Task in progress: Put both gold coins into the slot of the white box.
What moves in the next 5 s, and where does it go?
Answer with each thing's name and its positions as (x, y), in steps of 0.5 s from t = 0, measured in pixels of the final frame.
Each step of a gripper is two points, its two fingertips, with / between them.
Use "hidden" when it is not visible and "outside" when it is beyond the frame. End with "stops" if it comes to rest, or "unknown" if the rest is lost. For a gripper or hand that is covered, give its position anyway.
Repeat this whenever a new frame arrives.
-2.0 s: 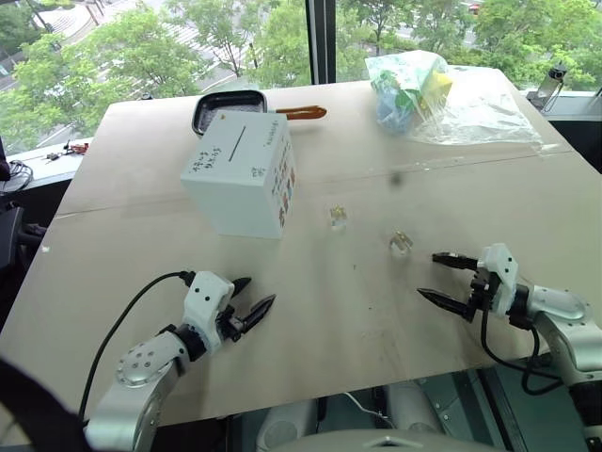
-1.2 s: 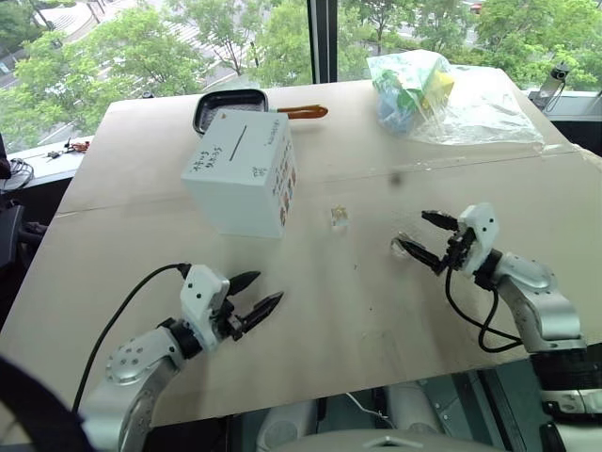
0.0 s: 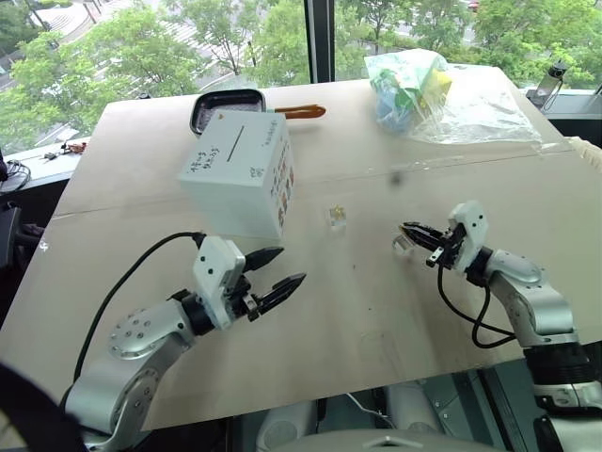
gold coin: (406, 233) (380, 229) (350, 229) (324, 230) (318, 228) (258, 182) (184, 106) (214, 147) (218, 144) hidden hidden
left gripper: (284, 249)/(307, 274) (296, 241)/(313, 261) (308, 235)/(319, 247) (316, 230)/(325, 235) (315, 226)/(320, 230) (257, 179)/(261, 181) (184, 104)/(188, 106) (215, 144)/(220, 147) (220, 142)/(229, 145) (218, 152)/(248, 155) (217, 175)/(245, 187)
right gripper: (404, 223)/(400, 227) (380, 219)/(378, 224) (351, 218)/(351, 223) (325, 218)/(328, 224) (321, 216)/(324, 225) (364, 193)/(358, 203) (352, 145)/(337, 179) (344, 150)/(331, 186) (346, 151)/(332, 187) (342, 155)/(329, 189) (333, 174)/(322, 199)

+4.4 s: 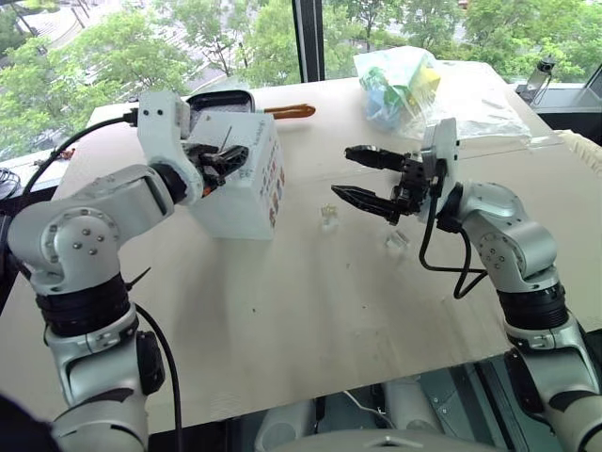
gold coin: (328, 211) hidden hidden hidden (303, 172) (309, 142) (293, 157) (304, 205) (308, 225) (307, 232) (305, 239)
left gripper: (218, 148)/(248, 149) (218, 170)/(245, 180) (217, 193)/(242, 212) (216, 211)/(239, 237) (248, 189)/(270, 206) (274, 183)/(288, 188) (279, 182)/(285, 184) (281, 188)/(286, 191) (301, 214)/(305, 220) (303, 222)/(306, 228) (299, 223)/(302, 229)
right gripper: (344, 151)/(330, 187) (335, 170)/(323, 197) (325, 190)/(317, 206) (318, 206)/(312, 213) (297, 169)/(293, 173) (294, 140)/(293, 150) (276, 155)/(274, 165) (287, 206)/(287, 214) (292, 227)/(293, 236) (290, 235)/(292, 244) (288, 243)/(290, 251)

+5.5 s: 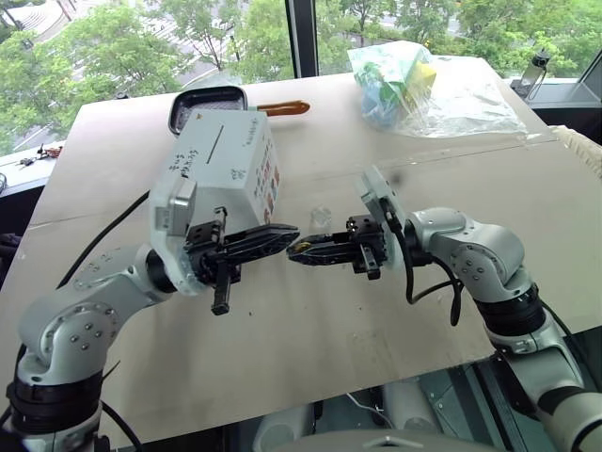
gold coin: (303, 246) (302, 246) (302, 247) (302, 248) (302, 249) (301, 249) (297, 251) (296, 253) (296, 254) (298, 258) (300, 260)
left gripper: (297, 227)/(300, 234) (299, 227)/(304, 245) (301, 230)/(306, 252) (303, 236)/(308, 253) (305, 240)/(309, 254) (307, 238)/(311, 255) (307, 227)/(313, 253) (302, 234)/(305, 240) (300, 243)/(304, 250) (302, 249)/(305, 255) (303, 252)/(307, 271)
right gripper: (286, 250)/(288, 257) (286, 250)/(288, 258) (286, 251)/(288, 258) (286, 251)/(288, 259) (286, 251)/(288, 260) (285, 252)/(287, 260) (281, 255)/(283, 263) (280, 256)/(282, 263) (281, 257)/(283, 264) (283, 261)/(285, 268) (285, 263)/(287, 271)

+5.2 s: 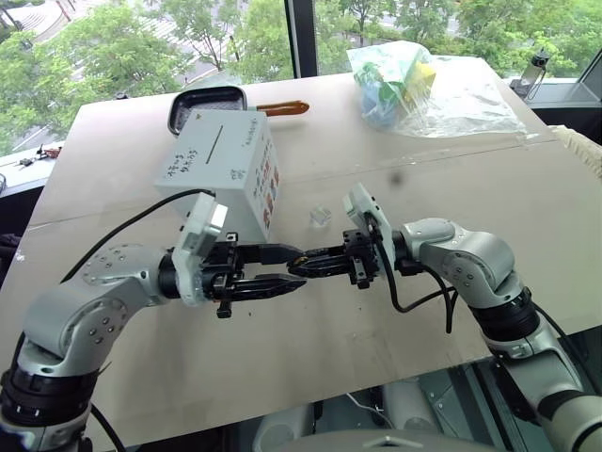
gold coin: (300, 261) (300, 261) (299, 256) (297, 243) (295, 230) (282, 241) (271, 265) stops
left gripper: (304, 253)/(308, 281) (303, 253)/(307, 268) (301, 247)/(305, 252) (297, 233)/(300, 238) (293, 219)/(295, 224) (241, 166)/(244, 170) (183, 109)/(187, 113) (217, 227)/(221, 230) (227, 270)/(229, 274) (226, 273)/(229, 277) (226, 276)/(229, 280)
right gripper: (286, 264)/(288, 271) (285, 264)/(287, 271) (286, 262)/(287, 272) (287, 258)/(287, 274) (289, 254)/(288, 276) (299, 213)/(295, 233) (307, 161)/(298, 180) (284, 222)/(277, 244) (269, 250)/(263, 271) (266, 255)/(261, 270) (266, 259)/(262, 266)

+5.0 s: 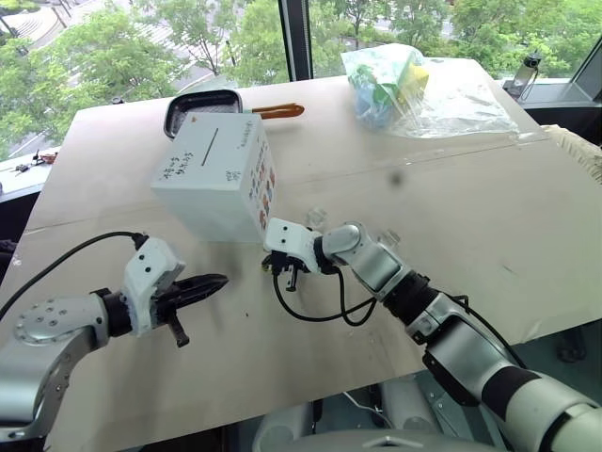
gold coin: (269, 265) hidden hidden hidden hidden hidden (267, 265) (264, 265) hidden hidden (294, 202)
left gripper: (226, 276)/(229, 280) (225, 275)/(228, 279) (225, 274)/(228, 279) (226, 273)/(229, 278) (227, 272)/(230, 276) (227, 274)/(230, 278) (226, 275)/(229, 279) (225, 276)/(228, 280) (227, 274)/(229, 279) (249, 248)/(257, 254) (272, 222)/(284, 228)
right gripper: (266, 259)/(262, 266) (268, 259)/(265, 269) (270, 259)/(267, 273) (272, 259)/(270, 272) (275, 258)/(273, 271) (272, 258)/(269, 272) (266, 257)/(265, 273) (262, 256)/(262, 272) (263, 258)/(263, 271) (277, 231)/(275, 245) (291, 203)/(287, 219)

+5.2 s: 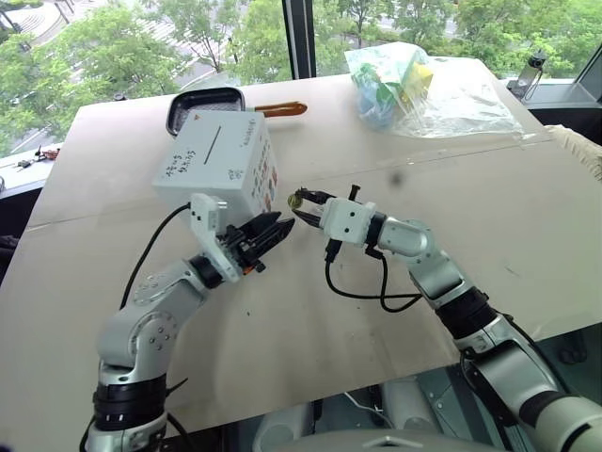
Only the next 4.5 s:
gold coin: (294, 202) (295, 204) (293, 208) (290, 209) (288, 209) (287, 208) (245, 169) (182, 127) hidden hidden
left gripper: (281, 212)/(295, 218) (287, 205)/(293, 209) (287, 202)/(296, 208) (283, 199)/(299, 209) (281, 200)/(294, 207) (286, 201)/(290, 204) (244, 161)/(248, 163) (185, 120)/(189, 124) (195, 129)/(201, 132) (206, 138)/(212, 140)
right gripper: (296, 192)/(292, 209) (295, 195)/(293, 213) (294, 198)/(293, 218) (292, 199)/(292, 219) (289, 199)/(288, 219) (290, 195)/(286, 221) (298, 164)/(283, 204) (310, 126)/(284, 162) (313, 122)/(286, 158) (316, 119)/(288, 154)

